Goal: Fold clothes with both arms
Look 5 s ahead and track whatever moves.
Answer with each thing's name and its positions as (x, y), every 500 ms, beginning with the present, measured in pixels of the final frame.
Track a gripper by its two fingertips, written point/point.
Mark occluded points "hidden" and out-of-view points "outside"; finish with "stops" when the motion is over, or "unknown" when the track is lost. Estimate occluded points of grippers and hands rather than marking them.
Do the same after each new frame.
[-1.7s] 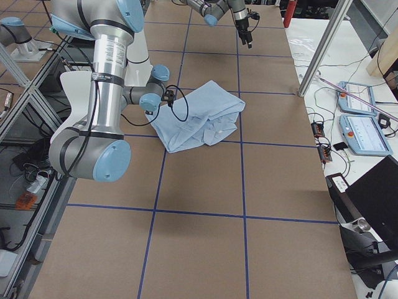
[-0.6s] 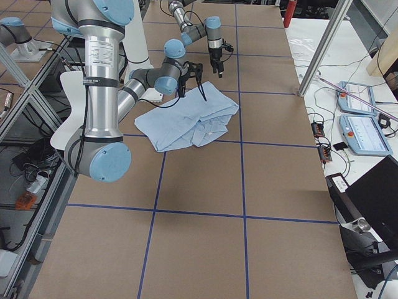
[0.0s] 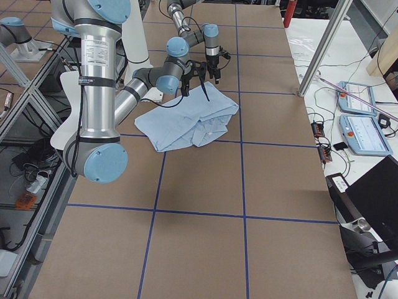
light blue shirt: (188, 118) (188, 118) (188, 118) (188, 118) (188, 118) (188, 118) (188, 117) (190, 116) (194, 114) (209, 106) (225, 97)
robot's left gripper: (211, 80)/(216, 85) (205, 83)/(209, 88) (203, 84)/(205, 86) (202, 83)/(202, 83) (203, 82)/(204, 85) (202, 81)/(206, 86) (203, 83)/(205, 86) (204, 86)/(204, 86) (214, 81)/(214, 81) (234, 73)/(234, 73) (259, 71)/(259, 71)
robot's right gripper: (190, 79)/(187, 95) (190, 79)/(188, 95) (190, 80)/(188, 95) (191, 80)/(189, 96) (192, 81)/(189, 96) (192, 81)/(189, 97) (192, 82)/(189, 98) (192, 83)/(189, 99) (193, 83)/(190, 99) (197, 84)/(194, 99) (200, 83)/(198, 98)

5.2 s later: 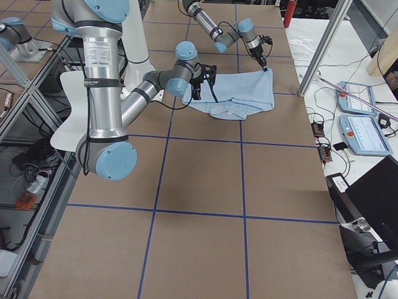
robot's left gripper: (265, 71)/(265, 71) (266, 68)/(269, 70) (252, 57)/(255, 62) (238, 46)/(240, 50) (233, 47)/(235, 52) (233, 47)/(234, 52) (230, 51)/(231, 56) (227, 54)/(228, 59) (225, 57)/(226, 61) stops
robot's right gripper: (202, 84)/(199, 99) (205, 85)/(202, 99) (204, 83)/(203, 96) (200, 87)/(201, 97) (195, 91)/(198, 100) (193, 93)/(196, 101) (194, 96)/(197, 105) (197, 101)/(200, 110) (193, 116)/(196, 125) (203, 103)/(206, 112) (215, 93)/(218, 101)

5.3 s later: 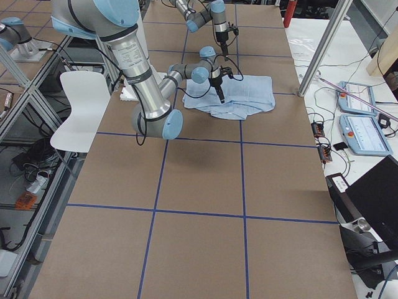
robot's left gripper: (224, 57)/(226, 62) (225, 59)/(227, 63) (225, 59)/(227, 64) (225, 59)/(227, 63) (225, 59)/(227, 63) (225, 59)/(227, 63) (218, 61)/(220, 65) stops
robot's right gripper: (219, 95)/(223, 103) (222, 96)/(225, 104) (222, 98)/(226, 106) (225, 104)/(229, 111) (232, 119)/(237, 127) (229, 111)/(235, 121) (221, 99)/(224, 110) (234, 99)/(237, 109) (244, 101)/(248, 110) (246, 102)/(250, 111) (253, 111)/(259, 120)

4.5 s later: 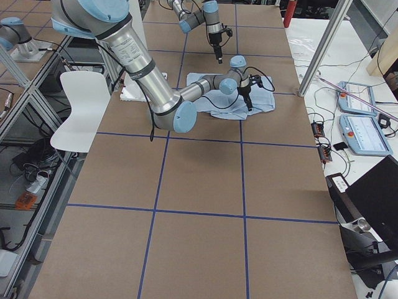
robot's left gripper: (218, 61)/(220, 64) (218, 61)/(220, 65) (218, 61)/(220, 64) (209, 62)/(212, 66) (192, 70)/(195, 75) (189, 72)/(191, 78) (192, 73)/(194, 78) (192, 74)/(195, 78) stops
robot's right gripper: (246, 102)/(250, 111) (253, 111)/(259, 120) (254, 110)/(260, 120) (236, 102)/(241, 114) (213, 94)/(214, 107) (207, 91)/(207, 104) stops

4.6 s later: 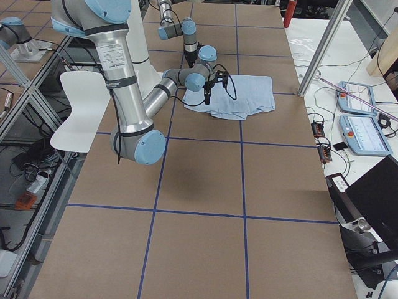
light blue shirt: (230, 95) (230, 95) (230, 95) (230, 95) (230, 95) (230, 95) (230, 95) (229, 95) (229, 95) (222, 94) (210, 92)
robot's left gripper: (192, 76)/(193, 78) (193, 76)/(193, 76) (193, 75)/(193, 75) (193, 75)/(193, 75) (193, 75)/(193, 75) (193, 75)/(193, 75) (193, 75)/(193, 75) (193, 76)/(193, 76) (193, 75)/(193, 75) (191, 71)/(191, 71) (176, 63)/(176, 64)
robot's right gripper: (207, 92)/(207, 104) (205, 91)/(203, 103) (197, 92)/(190, 102) (192, 93)/(182, 101) (192, 94)/(182, 101) (190, 96)/(180, 103) (188, 98)/(180, 103) (186, 99)/(183, 102) (185, 99)/(185, 99) (185, 94)/(184, 94) (172, 82)/(172, 82)

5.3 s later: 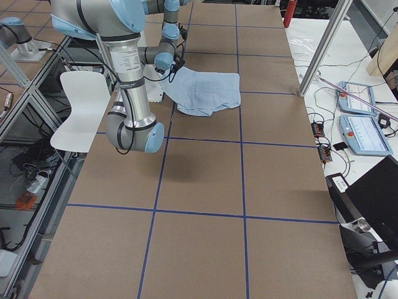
light blue shirt: (202, 90) (206, 91) (209, 92) (212, 92) (214, 92) (216, 91) stops
robot's left gripper: (167, 61)/(167, 61) (172, 58)/(172, 58) (194, 55)/(194, 55) (211, 56)/(211, 56) (223, 60)/(223, 60) (227, 64)/(227, 64) (228, 65)/(228, 65) (231, 60)/(235, 63) (237, 50)/(241, 55) (242, 33)/(244, 39) (245, 8)/(244, 15)
robot's right gripper: (163, 74)/(163, 74) (176, 74)/(176, 74) (192, 74)/(192, 74) (206, 74)/(206, 75) (220, 77)/(220, 77) (230, 81)/(230, 81) (232, 83)/(232, 84) (233, 83)/(228, 91) (239, 82)/(234, 93) (255, 106)/(254, 119) (258, 138)/(260, 154)

